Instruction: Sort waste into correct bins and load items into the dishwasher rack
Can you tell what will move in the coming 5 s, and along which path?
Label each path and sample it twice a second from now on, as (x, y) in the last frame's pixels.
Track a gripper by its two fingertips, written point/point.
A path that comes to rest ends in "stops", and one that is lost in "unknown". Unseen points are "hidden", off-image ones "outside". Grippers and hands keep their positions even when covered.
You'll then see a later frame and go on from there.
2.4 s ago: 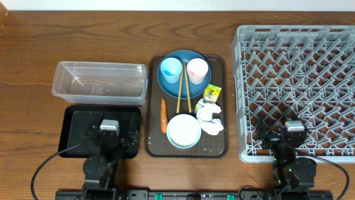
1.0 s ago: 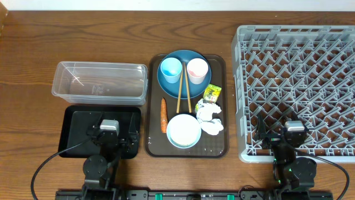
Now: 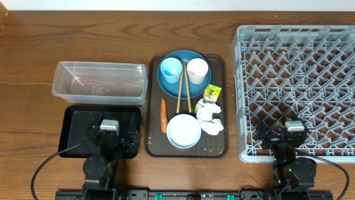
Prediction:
robot's left gripper: (105, 112)/(134, 115) (104, 112)/(133, 114) (104, 113)/(133, 114) (97, 115)/(128, 115) (104, 95)/(135, 92) (127, 82)/(146, 79) (117, 78)/(136, 73) (104, 66)/(124, 60) (100, 59)/(120, 53) (94, 71)/(110, 62) (95, 72)/(112, 63)
robot's right gripper: (260, 114)/(291, 113) (260, 114)/(291, 113) (260, 114)/(291, 113) (260, 114)/(291, 113) (260, 114)/(291, 113) (260, 114)/(291, 113) (264, 112)/(296, 111) (266, 103)/(301, 99) (256, 63)/(288, 54) (259, 48)/(267, 46) (228, 76)/(235, 74)

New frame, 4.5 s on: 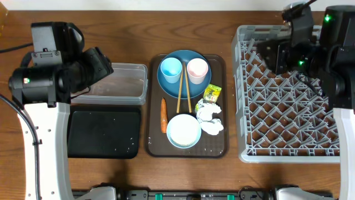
crumpled white paper ball: (207, 111) (207, 111) (207, 111) (207, 111) (207, 111) (207, 111) (207, 111) (207, 111) (207, 111) (207, 112) (199, 107)
robot's left gripper: (94, 71)/(110, 62) (95, 72)/(112, 63) (129, 73)/(147, 68) (188, 83)/(205, 86) (206, 105)/(221, 112) (208, 108)/(220, 114) (206, 106)/(218, 112) (203, 106)/(215, 112) (203, 107)/(215, 113) (204, 111)/(210, 114) (206, 109)/(209, 110)
robot's right gripper: (259, 48)/(267, 46) (228, 76)/(235, 74) (231, 73)/(244, 70) (286, 49)/(304, 52) (293, 48)/(314, 53) stops

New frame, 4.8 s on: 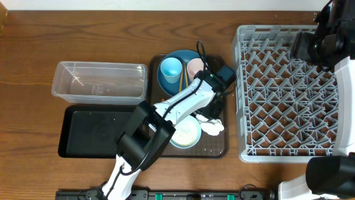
crumpled white paper ball: (206, 113) (188, 99) (151, 89) (106, 85) (107, 84) (105, 83) (105, 83) (110, 82) stops
robot's left gripper: (205, 113)/(207, 114) (208, 98)/(211, 99) (132, 72)/(134, 72) (105, 81)/(108, 80) (104, 73)/(110, 71) (97, 76)/(103, 74) (91, 75)/(104, 70) (128, 77)/(140, 75) (188, 94)/(199, 99) (210, 111)/(218, 121) (216, 125)/(222, 136)

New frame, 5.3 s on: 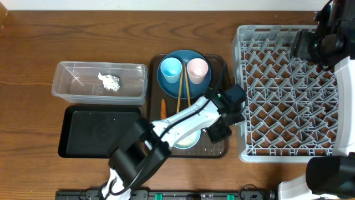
crumpled white napkin: hidden hidden hidden (211, 128) (211, 128) (211, 127) hidden hidden (82, 88) (87, 89) (87, 89)
robot's left gripper: (214, 131)/(220, 141) (211, 133)/(215, 140) (210, 130)/(213, 136) (213, 119)/(220, 132) (211, 128)/(215, 134) (215, 126)/(215, 127) (160, 60)/(162, 61) (81, 70)/(83, 70) (75, 81)/(88, 75) (86, 69)/(100, 64) (168, 70)/(183, 74)

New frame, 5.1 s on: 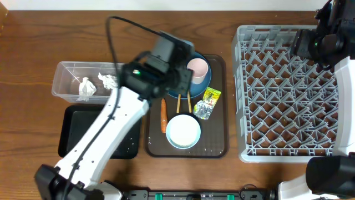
yellow and silver snack wrapper: (207, 103) (207, 103) (207, 103) (207, 103) (209, 104) (205, 91) (162, 44) (109, 69) (107, 77) (112, 79) hidden
robot's left gripper: (179, 76)/(192, 81) (199, 96)/(211, 103) (199, 104)/(210, 111) (194, 104)/(205, 111) (199, 108)/(199, 108) (208, 97)/(209, 97) (132, 56)/(134, 56) (96, 82)/(98, 81) (94, 88)/(108, 83) (106, 84)/(116, 79) (144, 85)/(155, 83)

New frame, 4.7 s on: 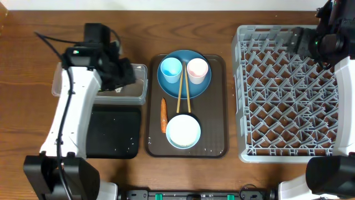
orange carrot: (164, 116) (164, 116) (164, 116) (164, 116) (164, 116) (164, 116) (164, 116) (164, 116) (164, 116) (165, 116) (155, 110)
robot's left gripper: (127, 81)/(137, 78) (147, 90)/(158, 89) (154, 107)/(164, 106) (155, 112)/(165, 110) (160, 113)/(169, 112) (157, 113)/(167, 113) (157, 114)/(167, 114) (156, 114)/(168, 114) (157, 116)/(169, 115) (161, 117)/(167, 116) (162, 110)/(167, 110)

